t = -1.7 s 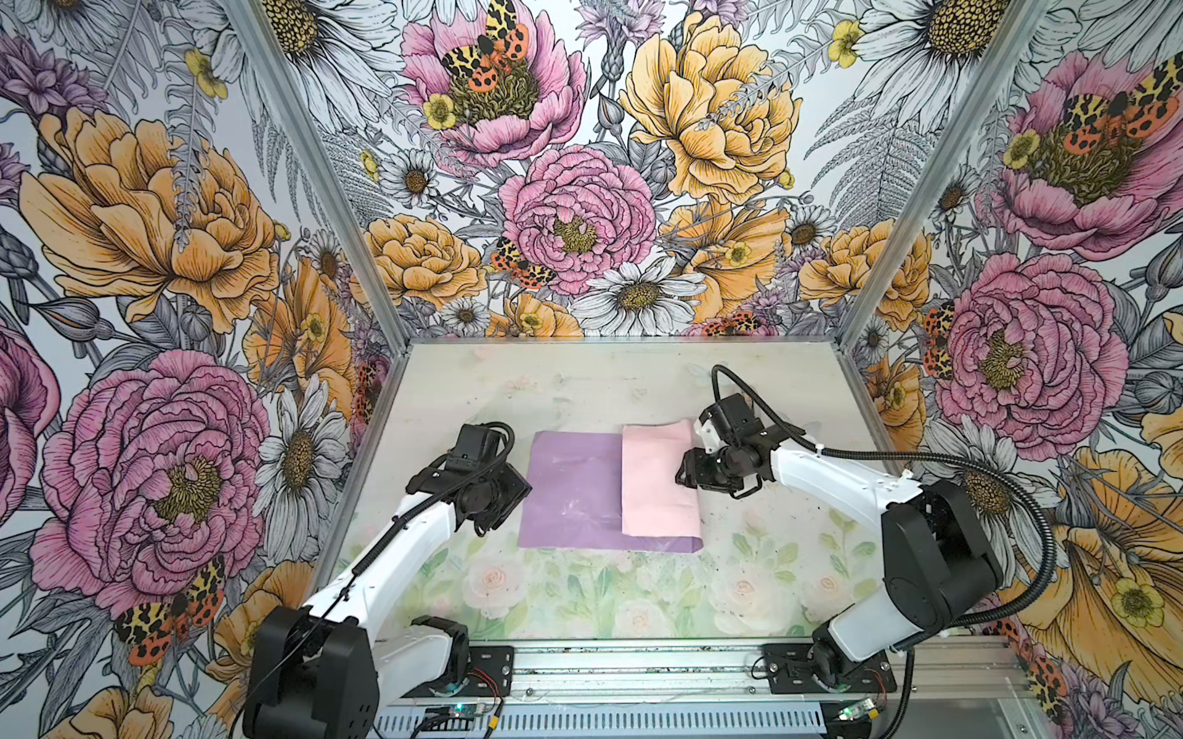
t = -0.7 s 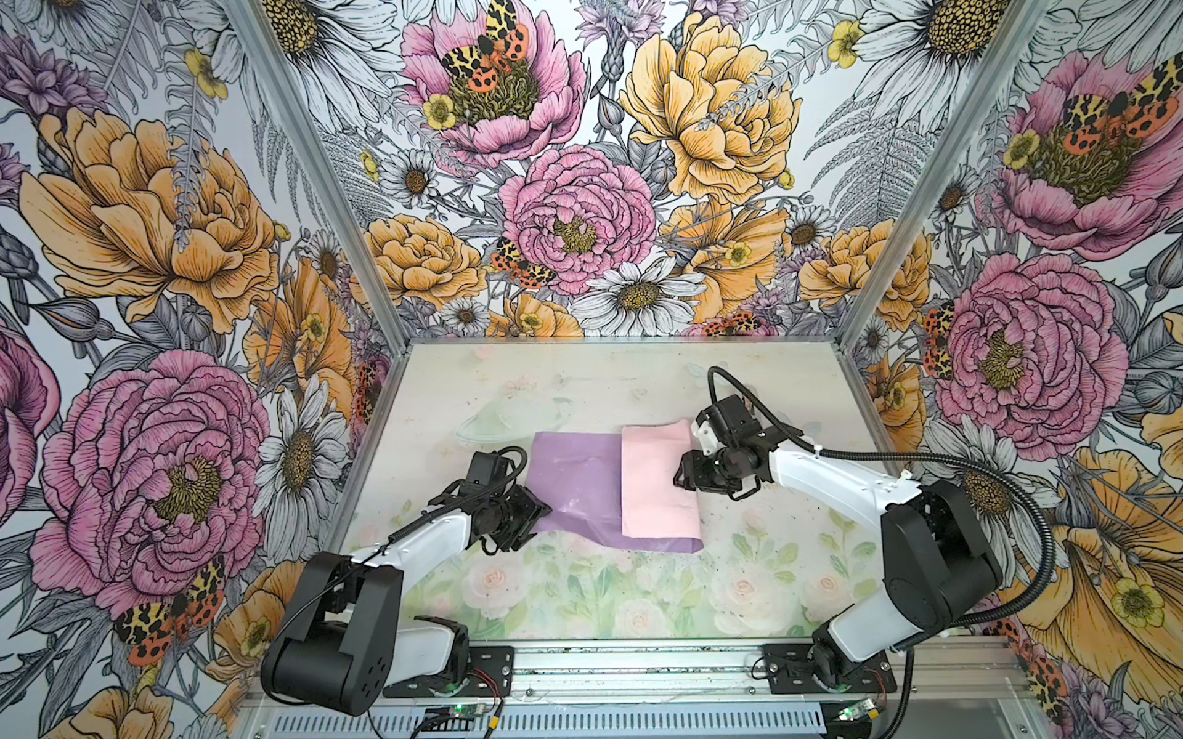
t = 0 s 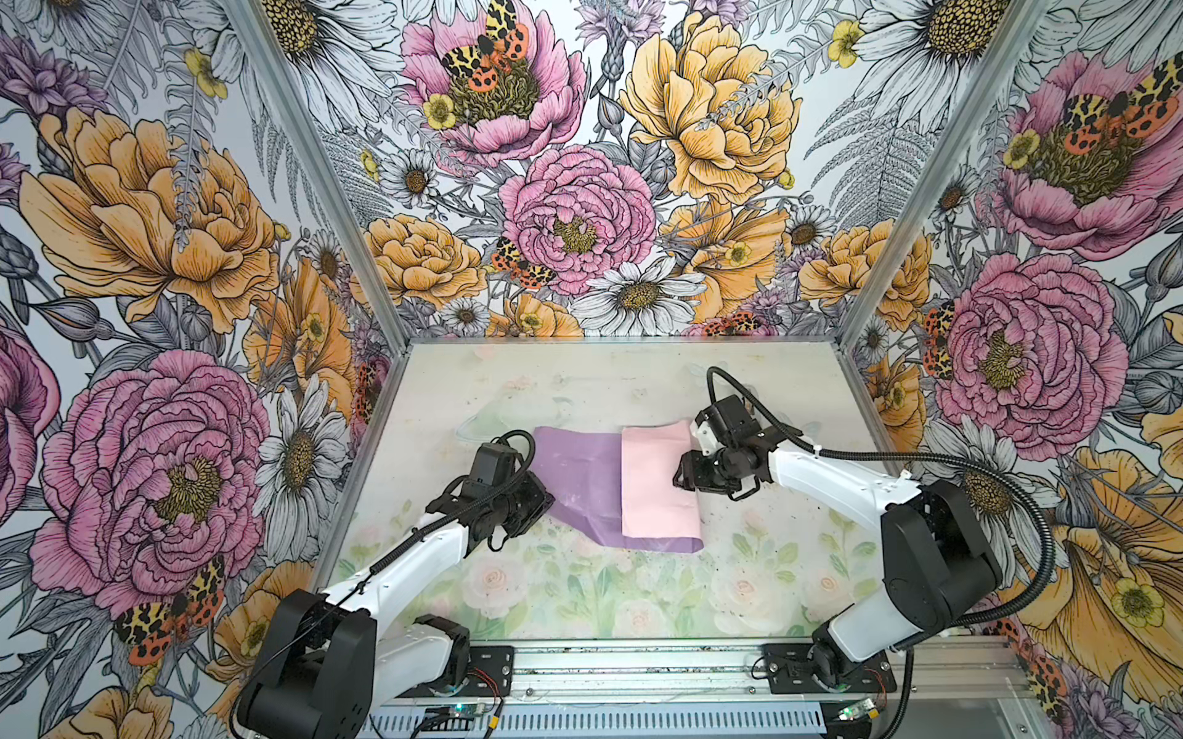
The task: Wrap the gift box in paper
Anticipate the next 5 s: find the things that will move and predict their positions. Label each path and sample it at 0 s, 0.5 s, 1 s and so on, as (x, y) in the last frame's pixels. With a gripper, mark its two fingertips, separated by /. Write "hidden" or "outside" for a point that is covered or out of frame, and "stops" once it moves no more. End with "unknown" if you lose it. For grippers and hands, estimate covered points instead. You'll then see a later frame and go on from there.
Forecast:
pink and purple wrapping paper: (619, 484) (633, 483) (647, 481) stops
robot's left gripper: (551, 501)/(553, 499) (591, 493)/(592, 493) (632, 495)/(632, 495) (640, 509)/(641, 510) (642, 512)/(642, 512) (640, 502)/(660, 507) (590, 467)/(619, 457) (606, 479)/(634, 466) (614, 488)/(643, 475) stops
robot's right gripper: (675, 482)/(697, 484) (675, 482)/(697, 485) (675, 482)/(696, 485) (674, 462)/(700, 469) (669, 458)/(696, 471) (673, 470)/(692, 477) stops

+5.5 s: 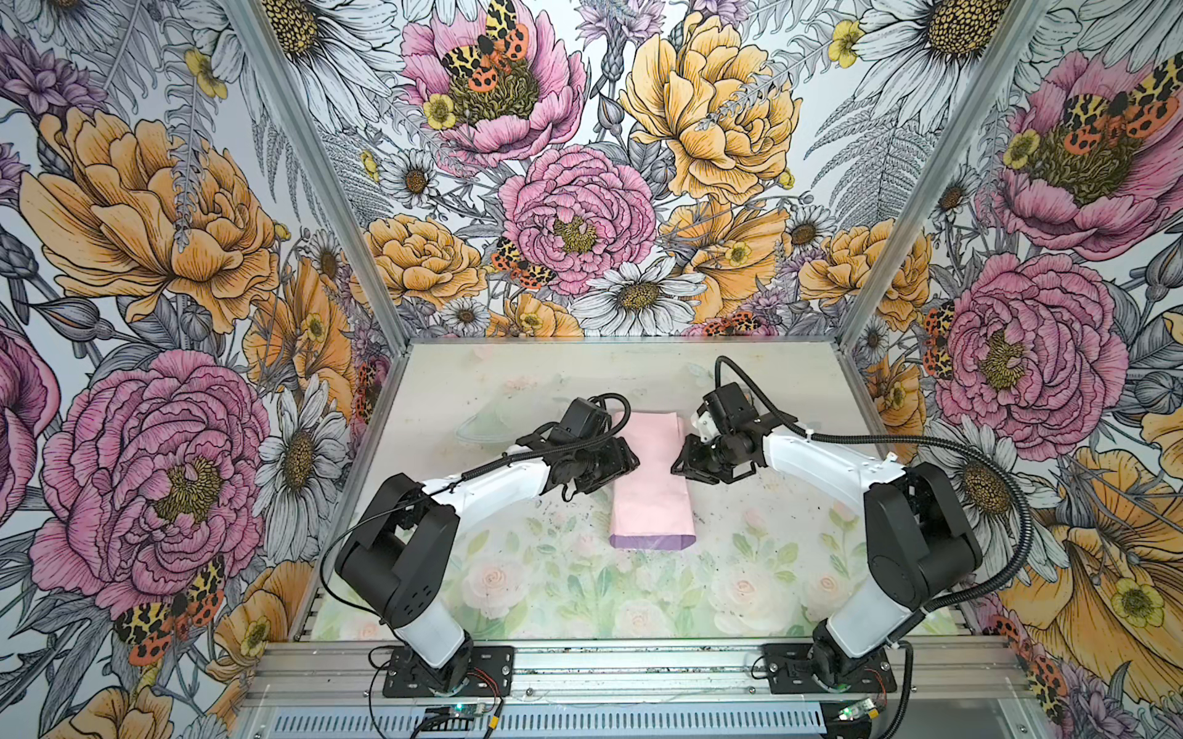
robot's left gripper: (611, 475)/(637, 462) (600, 473)/(624, 460) (607, 477)/(627, 468) (612, 469)/(632, 460) (612, 441)/(632, 434) (649, 451)/(657, 450) (648, 466)/(652, 465) stops
robot's right gripper: (672, 471)/(682, 474) (666, 465)/(677, 469) (662, 460)/(685, 469) (668, 466)/(679, 470) (673, 466)/(681, 469) (673, 466)/(680, 469) (672, 462)/(684, 466) (737, 410)/(750, 415) (754, 397)/(764, 399) (754, 409)/(763, 411) (749, 415)/(757, 417)

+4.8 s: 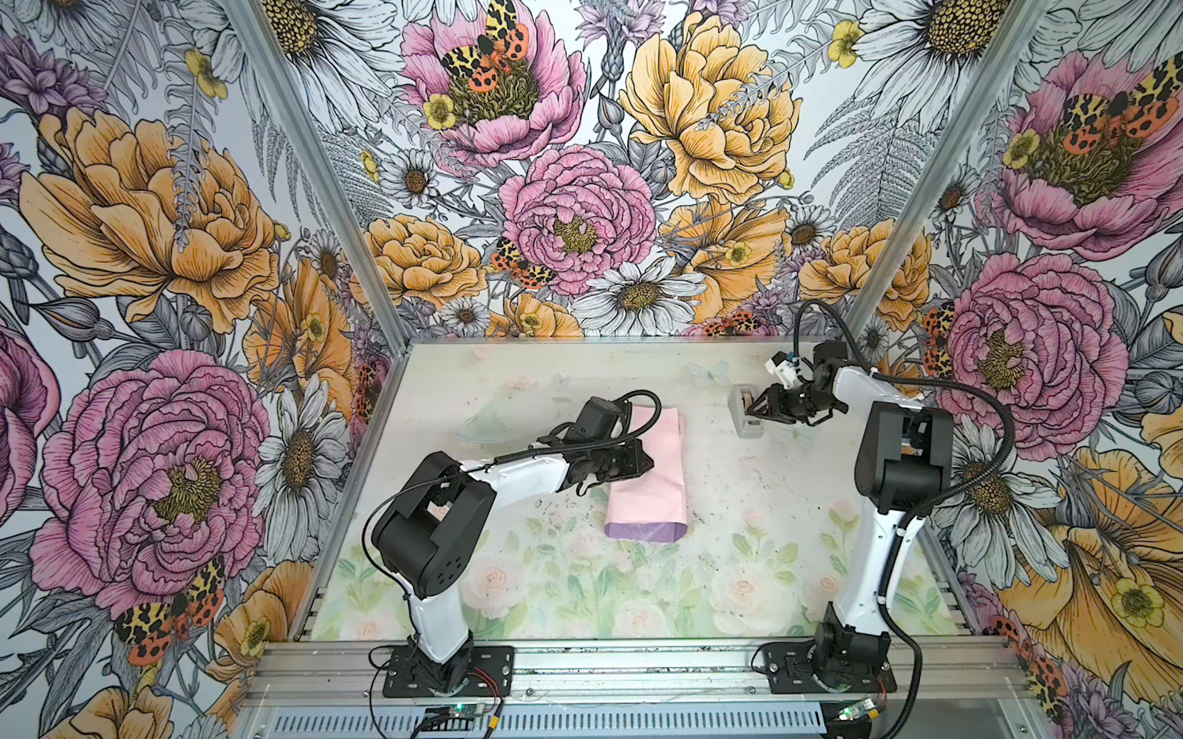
piece of clear tape: (749, 416) (749, 416) (749, 416) (749, 416) (750, 417) (752, 419) (753, 424) (755, 430) (756, 437) (763, 436) (736, 431)
robot's right gripper: (749, 412)/(757, 414) (748, 416)/(755, 418) (745, 415)/(750, 417) (746, 417)/(746, 418) (749, 412)/(750, 412) (757, 416)/(757, 416) (756, 443)/(756, 443) (757, 447)/(757, 447) (762, 445)/(763, 445) (769, 450)/(769, 451) (751, 420)/(751, 420)

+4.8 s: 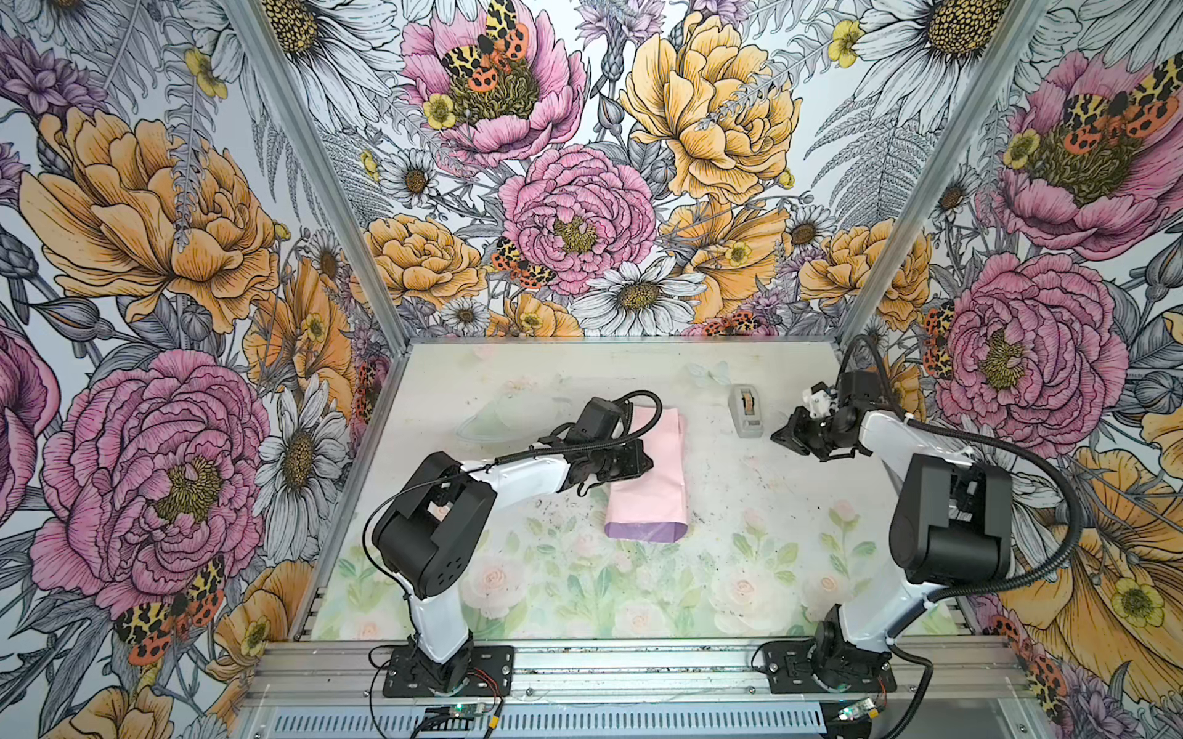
piece of clear tape: (769, 434) (686, 427) (669, 453) (671, 460) stops
robot's left gripper: (650, 466)/(653, 466) (650, 466)/(652, 466) (650, 466)/(653, 466) (650, 466)/(653, 466) (650, 466)/(653, 466) (650, 466)/(653, 466) (650, 466)/(653, 466) (652, 465)/(656, 465) (666, 452)/(668, 452) (675, 453)/(678, 452) (678, 452)/(680, 452)
robot's right gripper: (772, 437)/(772, 438) (693, 428)/(693, 428) (676, 458)/(676, 458) (678, 467)/(678, 467) stops

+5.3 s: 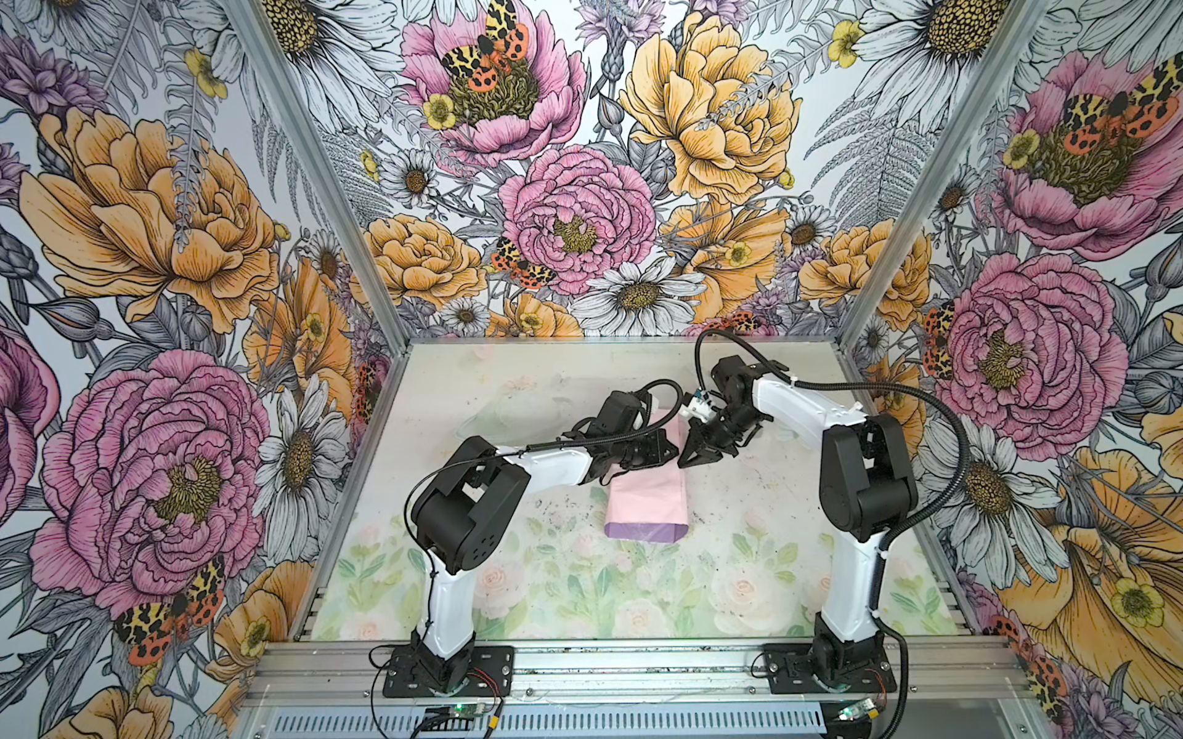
robot's left gripper: (676, 453)/(678, 452) (675, 453)/(677, 452) (675, 453)/(677, 452) (675, 453)/(677, 452) (675, 453)/(677, 453) (675, 453)/(677, 453) (675, 453)/(677, 453) (674, 451)/(681, 450) (622, 413)/(643, 406) (603, 461)/(626, 453) (615, 470)/(633, 465)
robot's right gripper: (680, 466)/(681, 466) (679, 461)/(682, 462) (684, 467)/(687, 468) (687, 469)/(694, 471) (699, 475)/(707, 478) (698, 451)/(700, 451) (684, 463)/(685, 463) (693, 457)/(701, 459) (681, 449)/(703, 455) (667, 457)/(690, 462) (670, 461)/(680, 463)

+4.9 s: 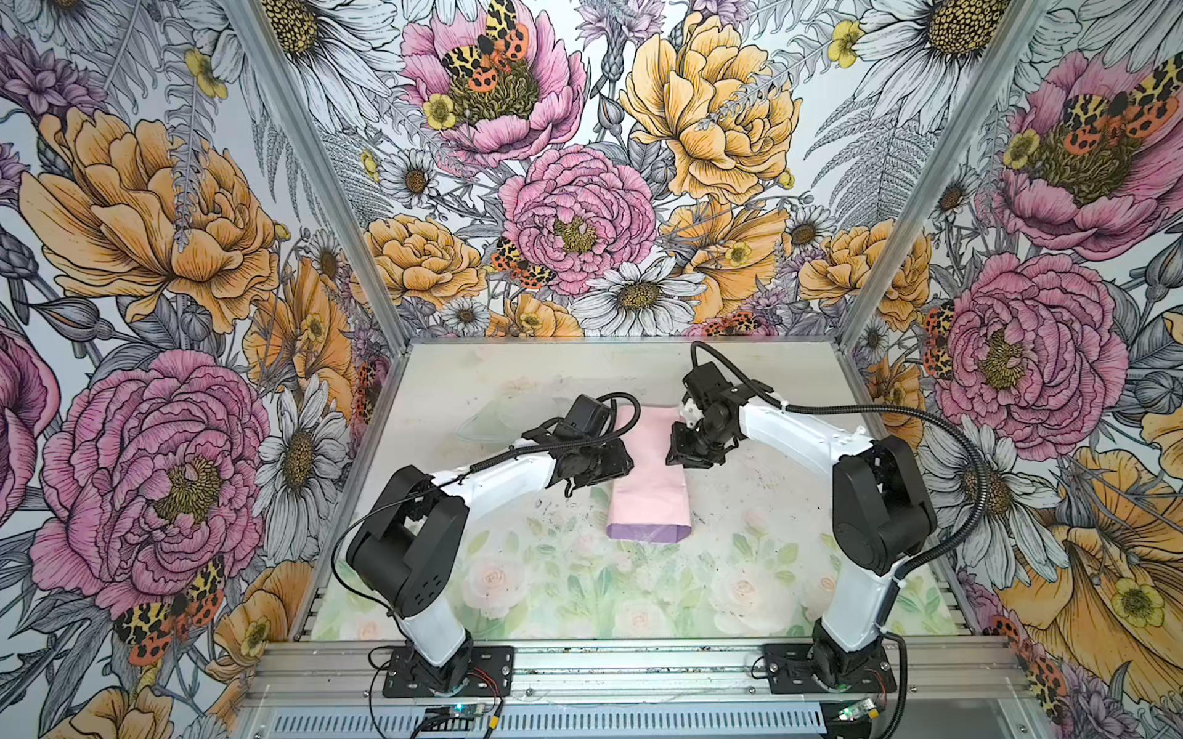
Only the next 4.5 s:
robot's left gripper: (614, 470)/(633, 465) (614, 467)/(635, 461) (617, 464)/(634, 458) (613, 440)/(636, 431) (596, 478)/(621, 469) (598, 480)/(622, 470) (602, 486)/(626, 477) (611, 505)/(633, 497) stops
robot's right gripper: (668, 462)/(681, 464) (668, 456)/(690, 461) (674, 465)/(683, 467) (682, 441)/(705, 448) (682, 490)/(710, 494) (675, 487)/(701, 490) (674, 489)/(698, 492) (679, 501)/(696, 504) (684, 503)/(689, 503) (683, 501)/(687, 502)

